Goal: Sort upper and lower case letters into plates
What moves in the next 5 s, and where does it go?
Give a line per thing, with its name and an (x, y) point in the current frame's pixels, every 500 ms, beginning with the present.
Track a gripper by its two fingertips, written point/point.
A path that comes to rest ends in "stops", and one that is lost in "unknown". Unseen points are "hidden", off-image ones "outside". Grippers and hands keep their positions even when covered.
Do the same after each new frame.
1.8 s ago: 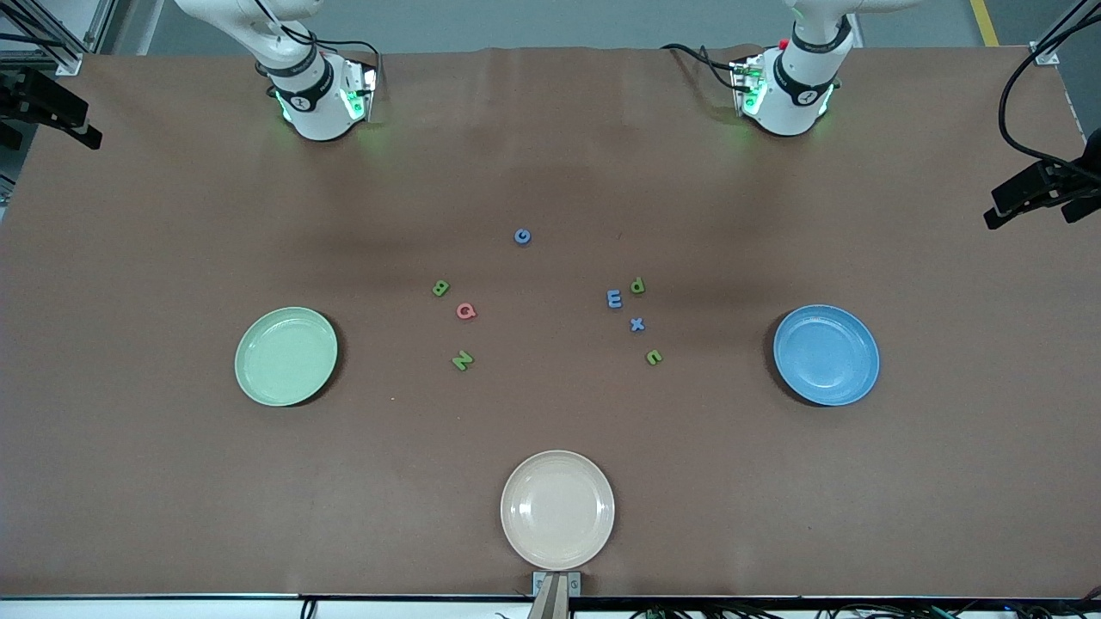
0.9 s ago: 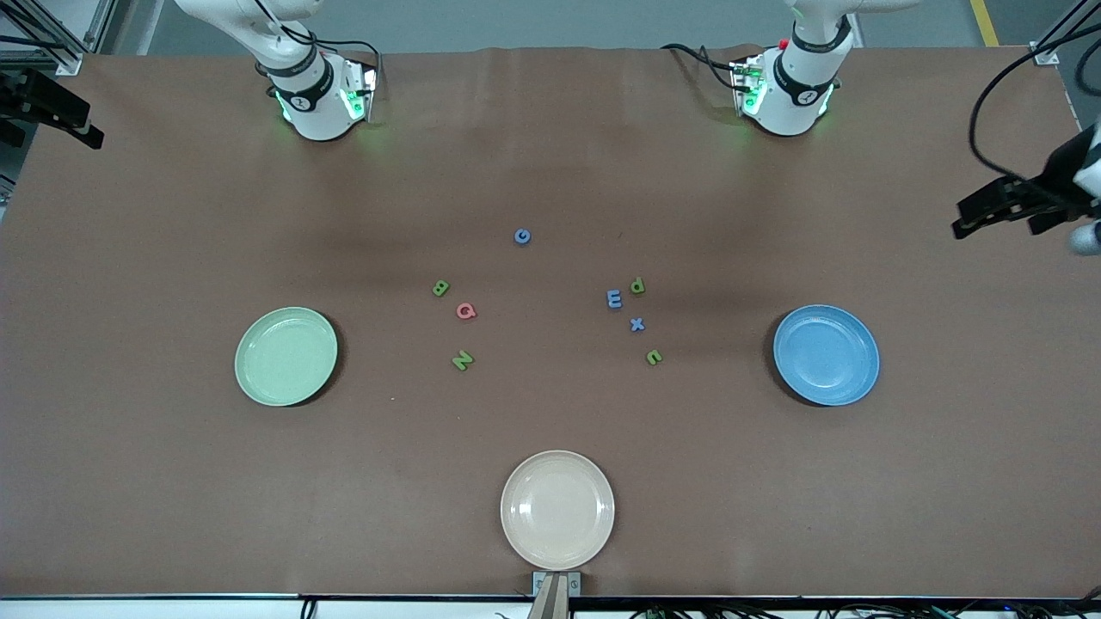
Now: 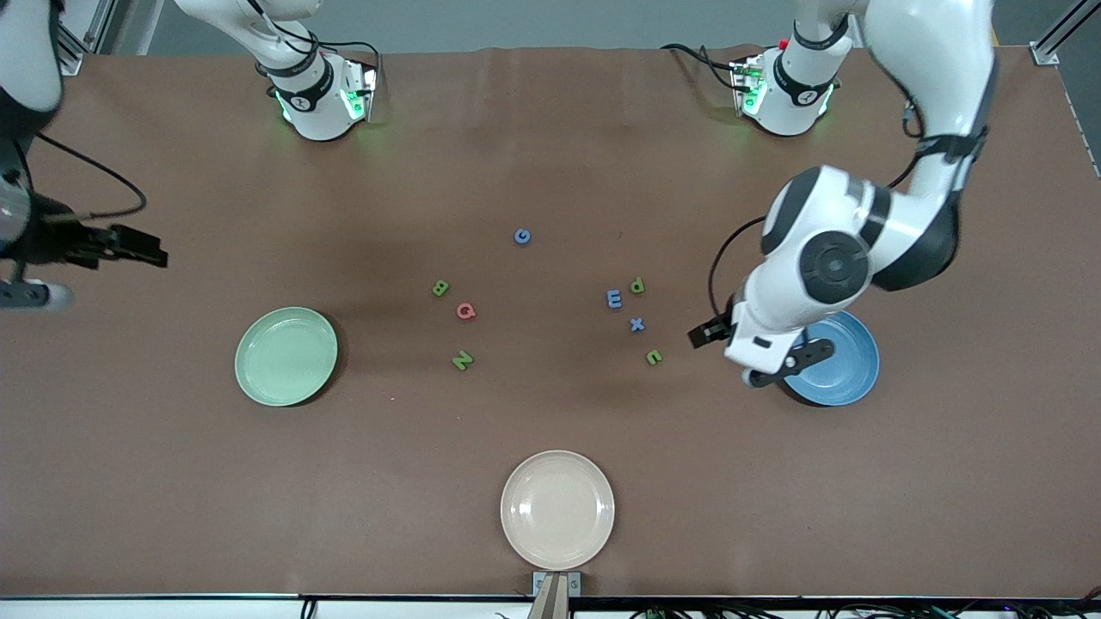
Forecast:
robot's left gripper: (703, 339)/(751, 317) (656, 375)/(692, 345) (644, 383)/(678, 353) (642, 374)/(675, 346) (646, 368)/(669, 347) (648, 367)/(661, 354) (653, 367)/(661, 358) (744, 333)/(756, 327) (819, 321)/(832, 319) (839, 342)/(851, 340) (834, 347)/(859, 345)
robot's right gripper: (100, 262)/(163, 260) (194, 296)/(254, 301) (303, 337)/(351, 354) (423, 347)/(459, 374) (443, 348)/(476, 372) (454, 353)/(472, 366) (440, 354)/(453, 363) (345, 348)/(361, 355) (284, 326)/(300, 331) stops

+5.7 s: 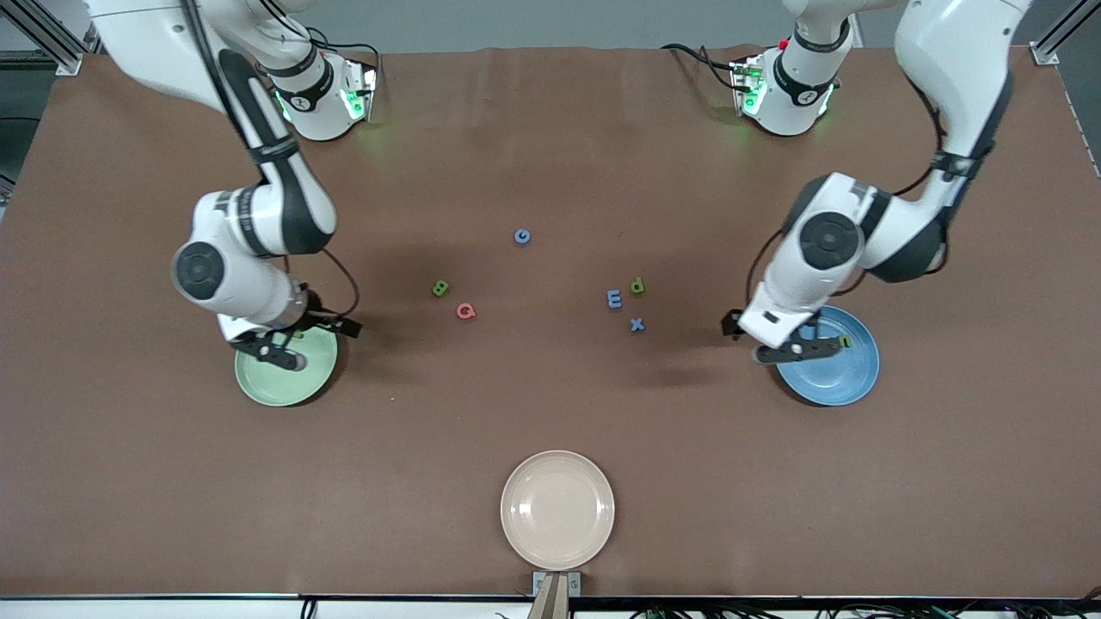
green letter B: (440, 287) (440, 287) (440, 287) hidden hidden hidden hidden hidden hidden hidden (322, 342)
robot's left gripper: (735, 336)/(784, 330) (646, 326)/(691, 319) (621, 323)/(664, 316) (625, 327)/(658, 321) (628, 326)/(645, 322) (634, 326)/(645, 323) (706, 341)/(718, 338) (780, 330)/(793, 328) (820, 333)/(832, 331) (818, 333)/(830, 332) (803, 335)/(838, 332)
robot's right gripper: (317, 316)/(357, 331) (390, 299)/(428, 316) (400, 295)/(434, 311) (423, 289)/(452, 304) (431, 289)/(448, 297) (437, 291)/(446, 296) (391, 311)/(401, 315) (311, 337)/(322, 340) (310, 346)/(323, 349) (299, 338)/(341, 349) (397, 324)/(437, 342)

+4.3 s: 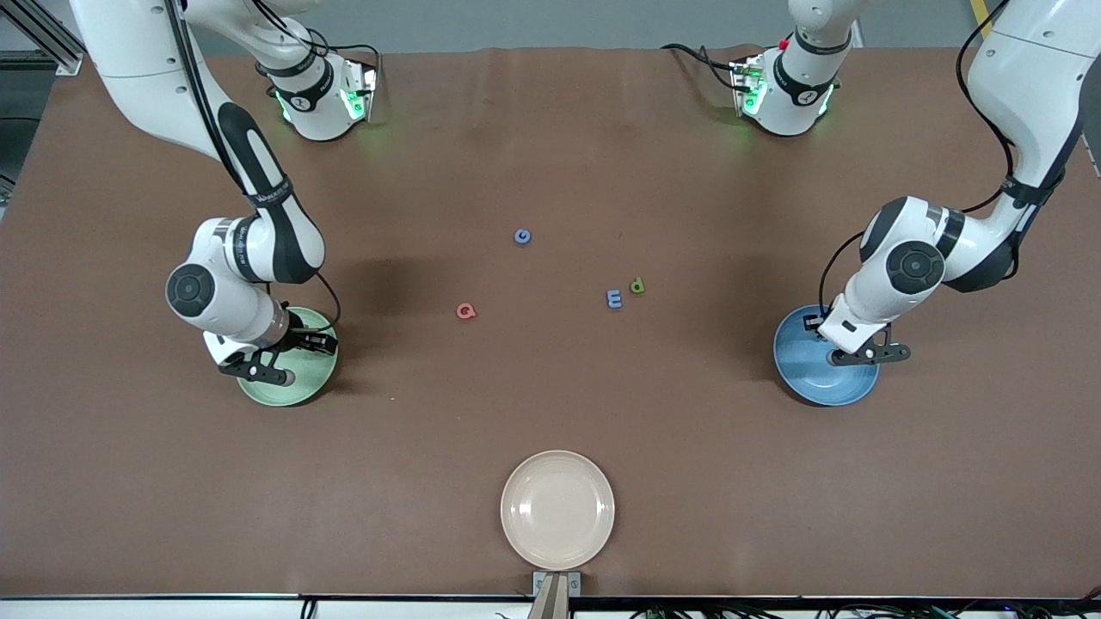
red letter Q: (466, 311) (466, 311) (466, 311) (466, 311) (466, 311) (466, 311) (460, 313) (416, 325) (316, 349) (290, 348) (284, 347)
robot's left gripper: (821, 334)/(834, 333) (816, 335)/(834, 333) (766, 325)/(813, 318) (659, 294)/(703, 282) (630, 289)/(671, 275) (625, 291)/(662, 280) (631, 291)/(655, 283) (635, 290)/(647, 287) (645, 295)/(657, 291) (721, 326)/(734, 322) (804, 330)/(818, 328)
robot's right gripper: (303, 345)/(331, 350) (344, 330)/(385, 346) (432, 319)/(469, 338) (446, 302)/(479, 322) (447, 301)/(478, 319) (457, 300)/(481, 315) (462, 302)/(478, 311) (421, 314)/(438, 322) (297, 340)/(316, 345) (268, 340)/(287, 343) (275, 339)/(296, 342)

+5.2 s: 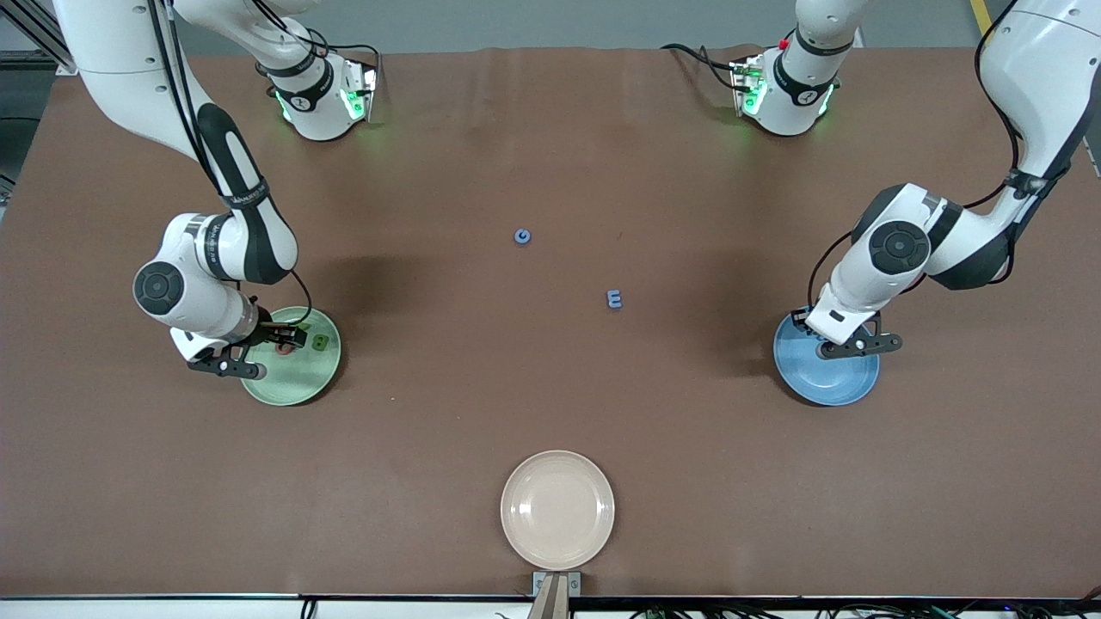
robot's left gripper: (812, 331)/(826, 330) (806, 332)/(820, 331) (798, 335)/(821, 333) (749, 331)/(796, 326) (648, 305)/(693, 297) (612, 300)/(655, 290) (598, 300)/(639, 292) (600, 301)/(631, 295) (606, 301)/(620, 299) (620, 309)/(632, 306) (700, 354)/(713, 350)
robot's right gripper: (269, 339)/(301, 343) (331, 318)/(375, 332) (447, 288)/(487, 307) (486, 262)/(522, 283) (506, 239)/(540, 260) (509, 233)/(540, 251) (520, 232)/(540, 243) (521, 236)/(534, 242) (459, 278)/(473, 284) (364, 331)/(379, 334) (304, 359)/(320, 360)

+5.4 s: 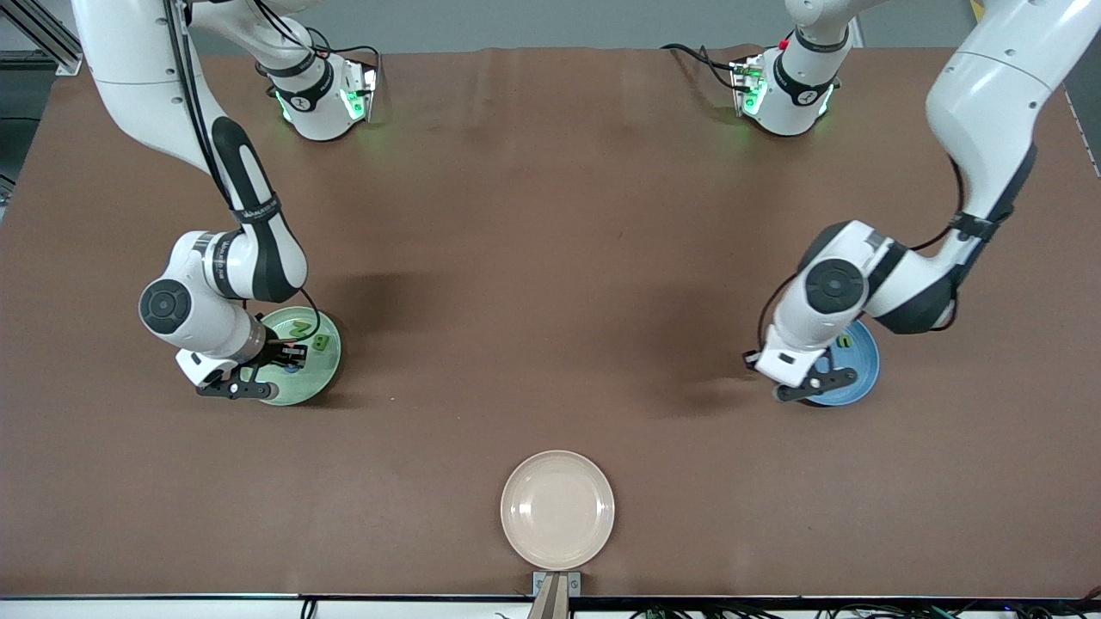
robot's left gripper: (770, 369)/(783, 365) (821, 364)/(834, 362) (819, 362)/(832, 359) (816, 369)/(854, 361) (815, 370)/(860, 360) (815, 371)/(861, 361) (850, 364)/(899, 355) (902, 334)/(956, 329) (957, 288)/(1015, 285) (969, 283)/(1028, 280) (986, 282)/(1049, 280)
robot's right gripper: (284, 363)/(300, 364) (285, 366)/(306, 366) (251, 363)/(298, 363) (157, 343)/(214, 344) (79, 323)/(141, 326) (64, 315)/(129, 318) (73, 297)/(137, 299) (61, 289)/(128, 289) (64, 274)/(130, 272) (76, 265)/(142, 261) (63, 250)/(131, 246)

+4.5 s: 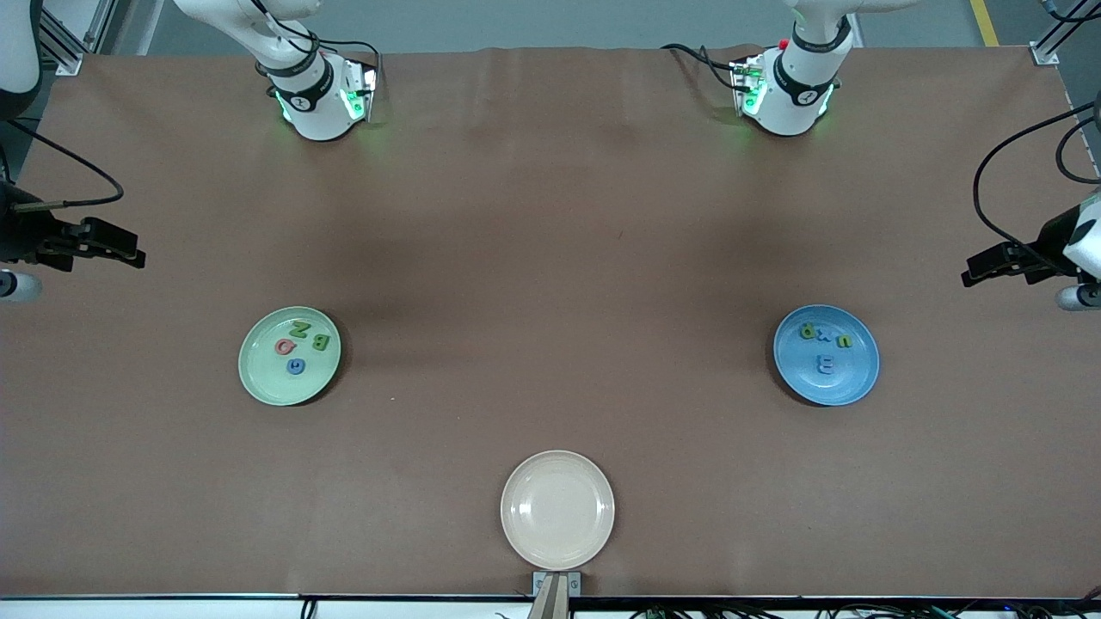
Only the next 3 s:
robot's left gripper: (967, 283)/(1026, 280) (985, 283)/(1048, 281) (1012, 254)/(1081, 253) (996, 237)/(1066, 233) (995, 216)/(1067, 209) stops
robot's right gripper: (74, 265)/(141, 262) (64, 252)/(132, 248) (55, 234)/(126, 229) (44, 206)/(117, 201) (39, 186)/(114, 180) (39, 179)/(113, 175) (38, 173)/(112, 169)

